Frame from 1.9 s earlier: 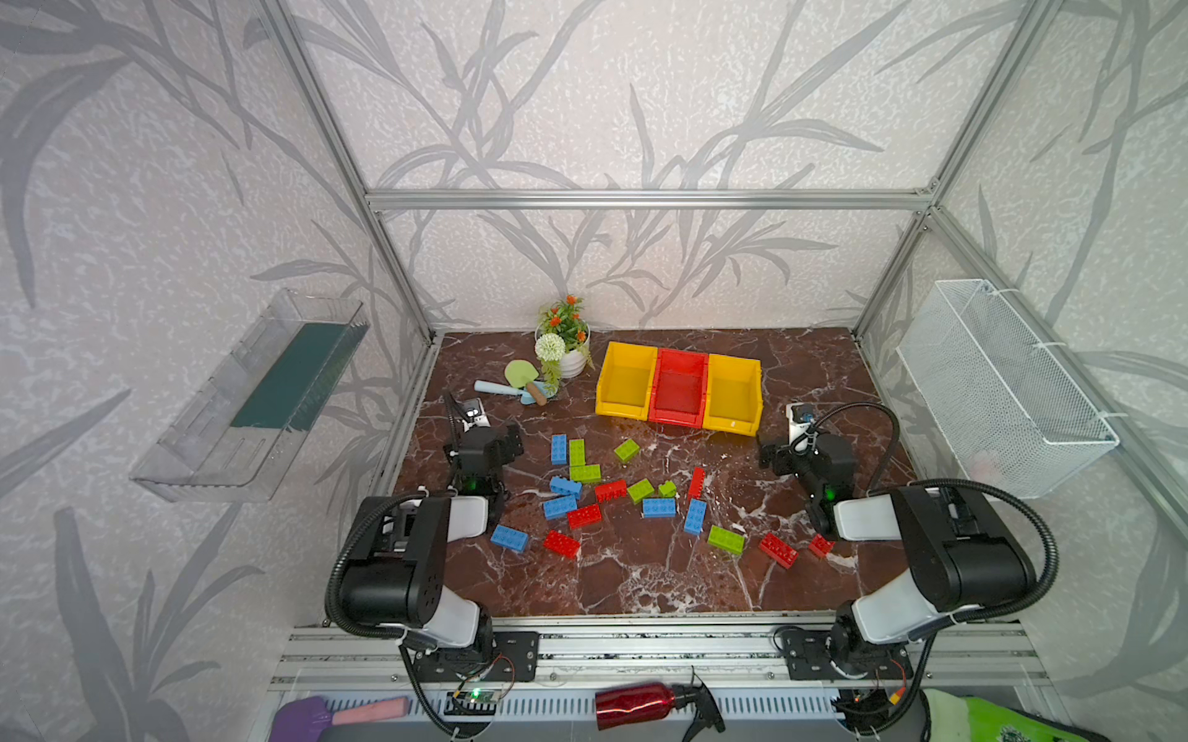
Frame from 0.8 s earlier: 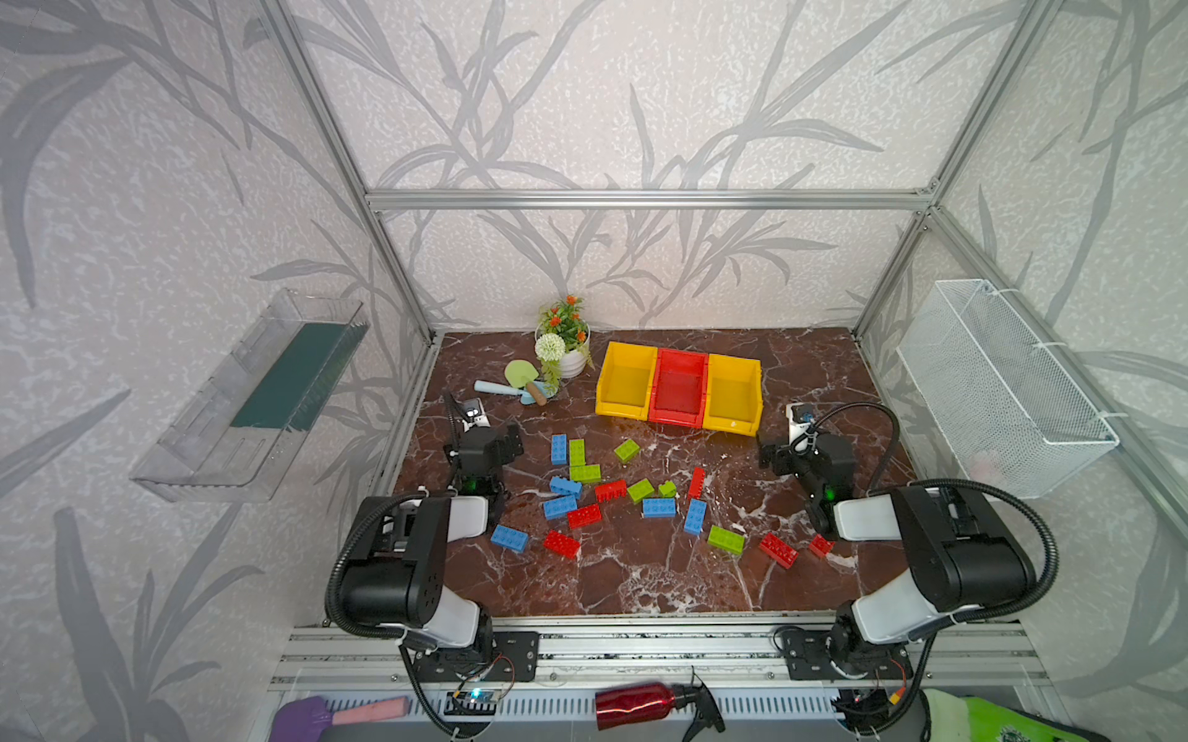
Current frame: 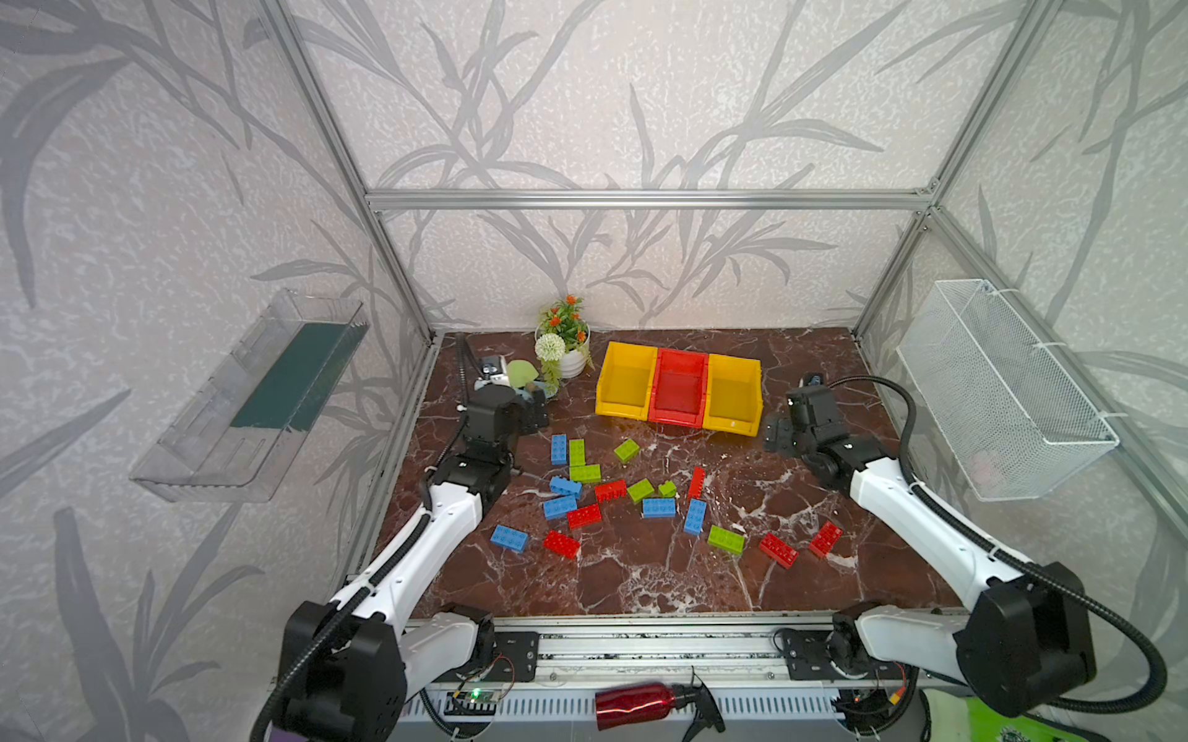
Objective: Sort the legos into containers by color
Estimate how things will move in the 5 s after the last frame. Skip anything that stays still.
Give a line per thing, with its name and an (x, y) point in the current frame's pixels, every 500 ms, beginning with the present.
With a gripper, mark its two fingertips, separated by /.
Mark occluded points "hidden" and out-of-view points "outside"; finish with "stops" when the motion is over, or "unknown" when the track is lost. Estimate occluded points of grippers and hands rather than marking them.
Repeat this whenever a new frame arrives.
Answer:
red lego brick: (696, 482) (696, 482) (696, 482) (694, 480) (703, 449) (719, 407) hidden hidden (737, 388) stops
left gripper: (473, 412)/(544, 404) (525, 453)/(598, 453) (548, 467)/(619, 471) (566, 452)/(634, 460) (584, 430)/(651, 439) (583, 407)/(651, 415) (580, 398)/(649, 404) (585, 399)/(654, 406) (617, 429)/(684, 443) (630, 459)/(698, 473) (619, 467)/(688, 482)
right gripper: (769, 430)/(835, 430) (716, 460)/(776, 466) (688, 474)/(737, 482) (680, 473)/(716, 478) (692, 438)/(727, 443) (709, 398)/(744, 402) (719, 386)/(757, 390) (730, 389)/(778, 396) (752, 474)/(810, 490) (766, 526)/(826, 560) (763, 539)/(822, 579)

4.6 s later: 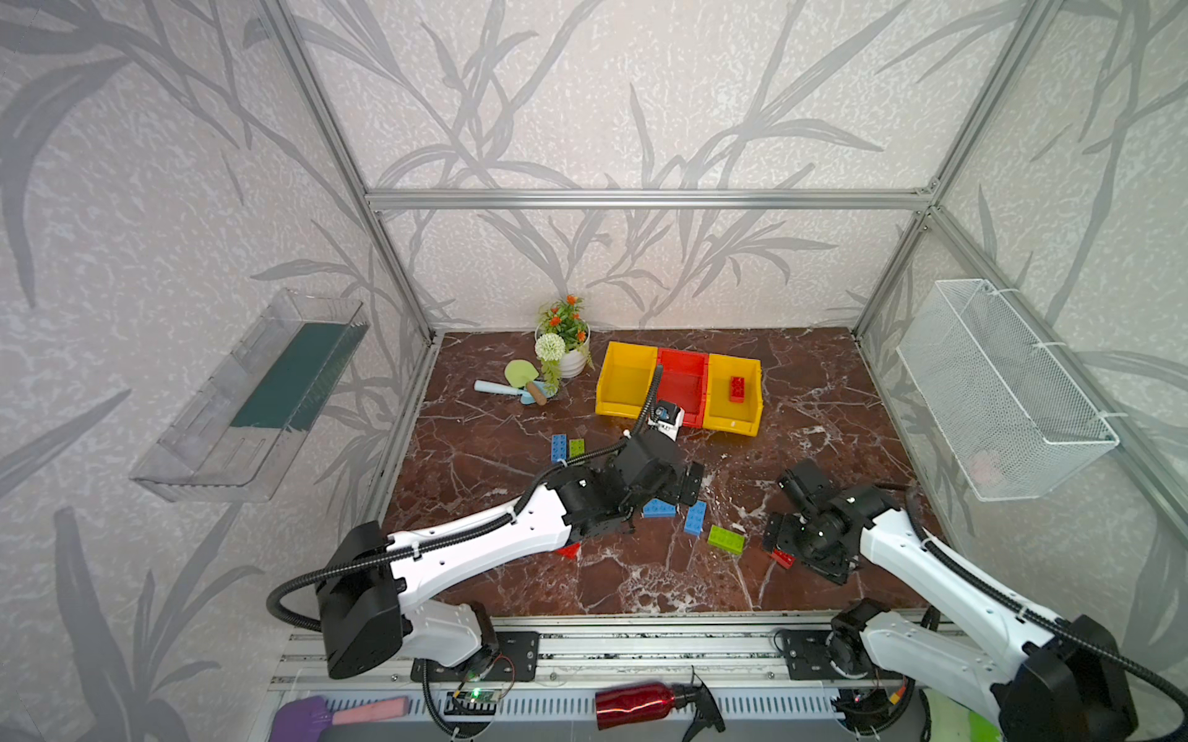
red lego brick: (778, 549) (776, 552) (773, 543) hidden hidden (722, 406) (722, 406) hidden hidden (722, 406) (722, 406)
red lego brick: hidden hidden (824, 538) (824, 538) (824, 538) (824, 538) (824, 538) (824, 538) (824, 538) (813, 510) (792, 450)
left gripper: (631, 466)/(700, 480) (616, 467)/(685, 482) (613, 466)/(682, 481) (607, 448)/(672, 463) (599, 423)/(666, 435) (604, 406)/(669, 418) (644, 425)/(707, 443) (679, 441)/(739, 466) (685, 447)/(744, 471) (653, 438)/(716, 456) (613, 421)/(680, 428)
right gripper: (769, 536)/(830, 575) (761, 539)/(820, 579) (760, 529)/(808, 562) (736, 447)/(777, 471) (718, 396)/(757, 413) (713, 377)/(763, 393) (772, 430)/(830, 454) (802, 510)/(859, 547) (800, 523)/(846, 551) (799, 501)/(835, 522) (782, 443)/(815, 460)

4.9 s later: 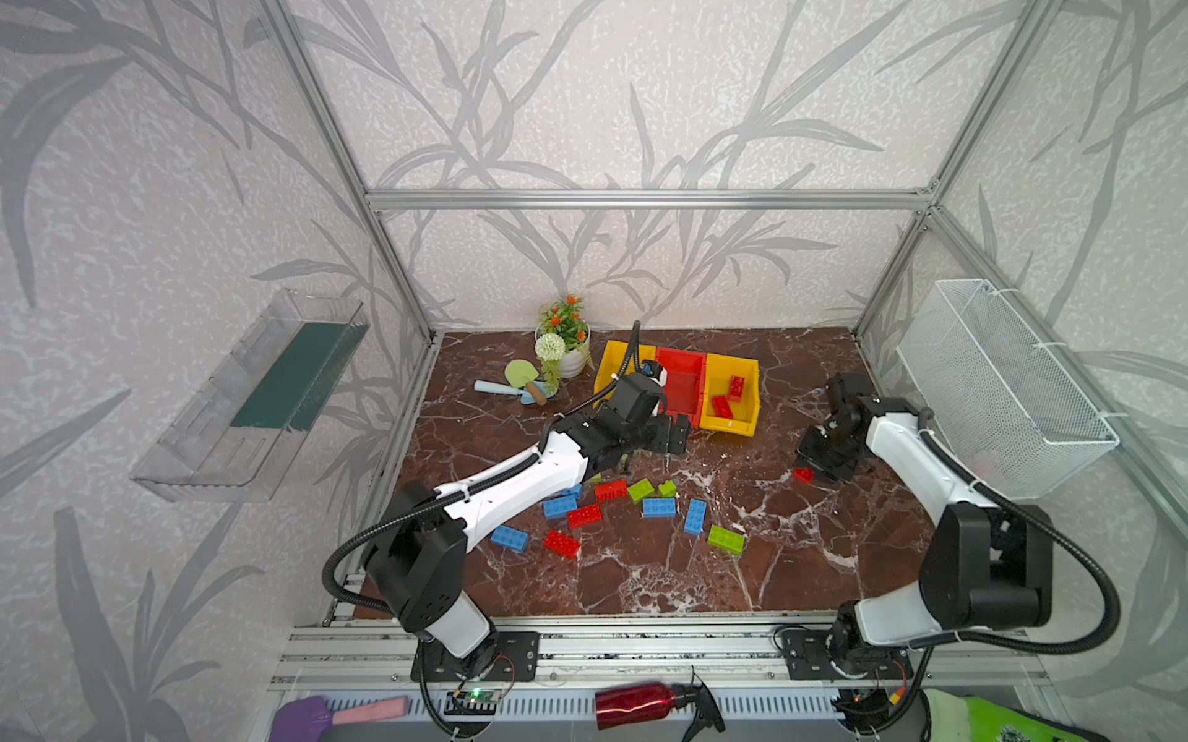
red lego brick: (807, 467) (750, 402) (738, 392) (736, 394) (737, 397) hidden (737, 397) stops
left gripper: (618, 425)/(685, 432) (600, 412)/(667, 417) (586, 406)/(654, 409) (567, 416)/(636, 415) (527, 462)/(595, 453) (485, 508)/(554, 493) (474, 521)/(545, 505) (471, 526)/(542, 514) (472, 532)/(544, 524) stops
right gripper: (796, 460)/(830, 479) (742, 395)/(774, 410) (729, 378)/(762, 392) (710, 376)/(752, 388) (670, 410)/(724, 416) (639, 466)/(697, 462) (633, 483)/(692, 476) (620, 490)/(677, 483) (593, 500)/(644, 492) (587, 493)/(629, 484) (594, 490)/(629, 483)

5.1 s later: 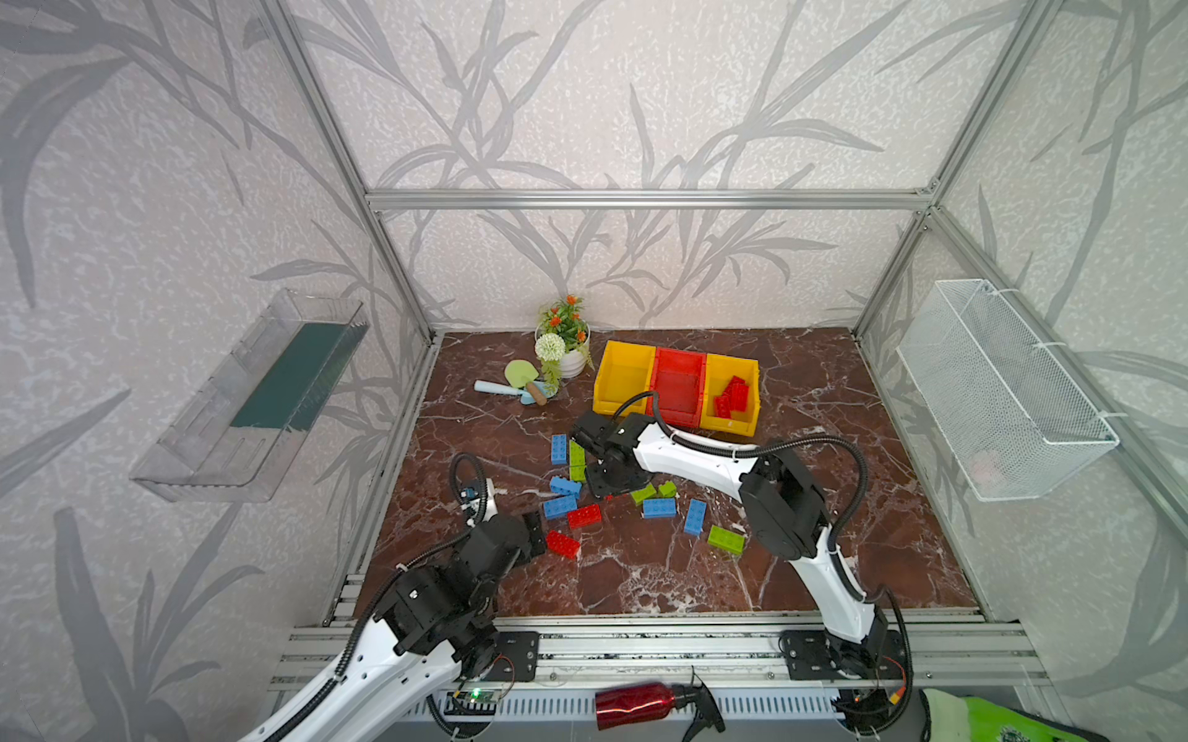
red lego brick: (722, 406) (722, 406) hidden (722, 406) (722, 406) (722, 406) (722, 406) (722, 412) (722, 424) stops
left gripper: (470, 534)/(540, 527) (482, 525)/(553, 521) (514, 499)/(582, 497) (538, 482)/(603, 481) (545, 480)/(610, 479) (529, 488)/(594, 486) (516, 496)/(581, 492) (508, 509)/(572, 504) (506, 521)/(568, 516) (515, 544)/(573, 538) (534, 561)/(586, 548)
right gripper: (596, 490)/(629, 482) (614, 468)/(649, 464) (678, 418)/(714, 421) (716, 383)/(752, 391) (715, 368)/(757, 377) (692, 380)/(735, 388) (690, 393)/(727, 400) (691, 402)/(730, 409) (691, 401)/(738, 409) (692, 421)/(749, 428) (700, 463)/(760, 465)

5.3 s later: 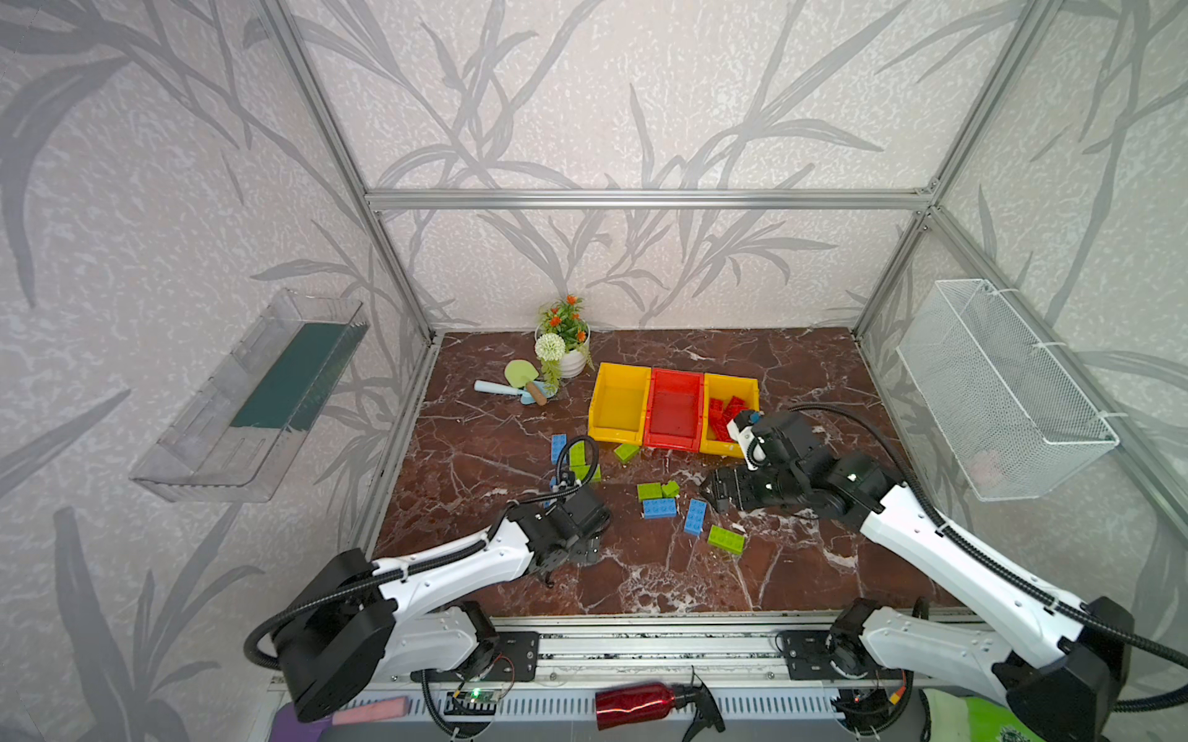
left gripper: (546, 571)/(594, 555) (549, 576)/(592, 559) (549, 582)/(585, 564) (581, 551)/(612, 537) (676, 452)/(701, 450) (723, 420)/(748, 418) (712, 412)/(750, 410) (689, 427)/(733, 425) (590, 520)/(634, 499) (583, 534)/(622, 508) (588, 533)/(615, 510)
right gripper: (705, 488)/(767, 488) (709, 490)/(771, 490) (713, 492)/(774, 492) (733, 506)/(796, 506) (772, 526)/(835, 530) (785, 530)/(848, 537) (780, 522)/(843, 529) (778, 523)/(841, 531) (766, 534)/(829, 537) (759, 538)/(822, 542) (753, 533)/(816, 537)

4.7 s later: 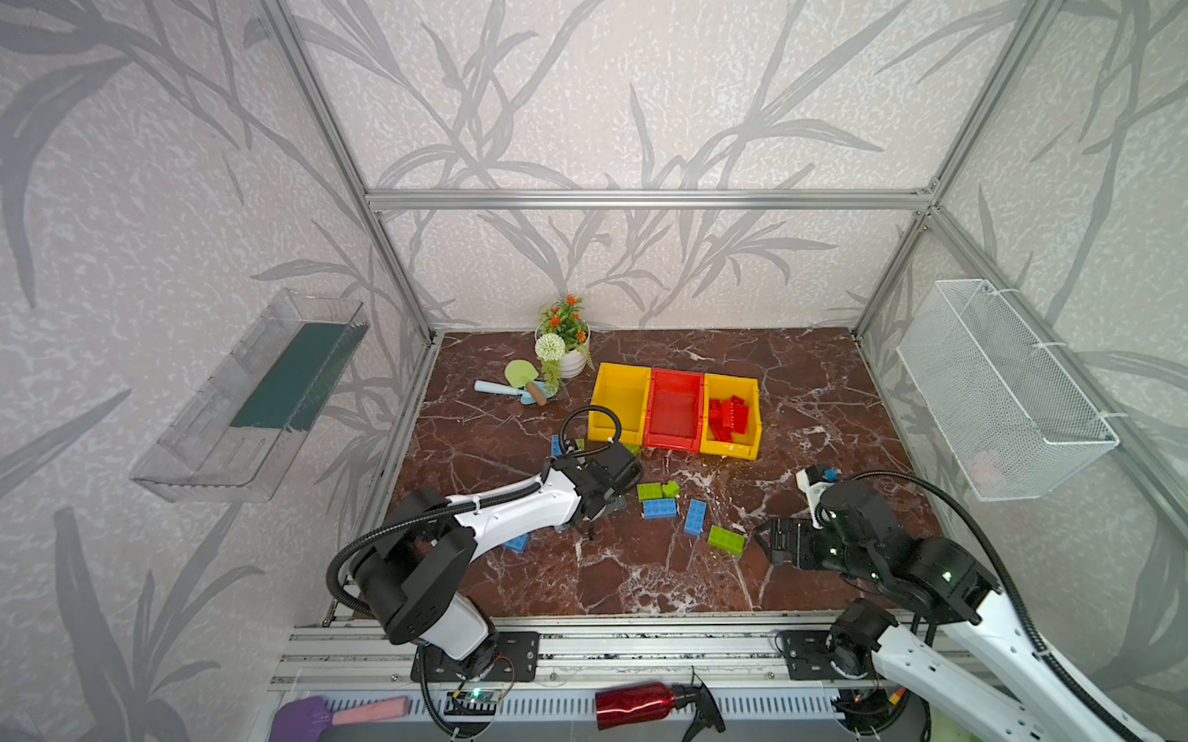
left gripper: (587, 532)/(620, 508) (588, 534)/(611, 512) (587, 533)/(609, 514) (637, 489)/(660, 474) (700, 435)/(724, 425) (728, 415)/(751, 406) (728, 410)/(757, 404) (683, 434)/(721, 431) (608, 478)/(644, 470) (598, 479)/(632, 466) (603, 475)/(633, 464)
right gripper: (757, 536)/(820, 540) (750, 531)/(814, 535) (753, 532)/(816, 536) (763, 534)/(826, 538) (775, 536)/(838, 541) (785, 533)/(848, 539) (791, 530)/(854, 537) (790, 532)/(853, 540) (774, 534)/(837, 540) (767, 533)/(830, 537) (766, 530)/(829, 534)

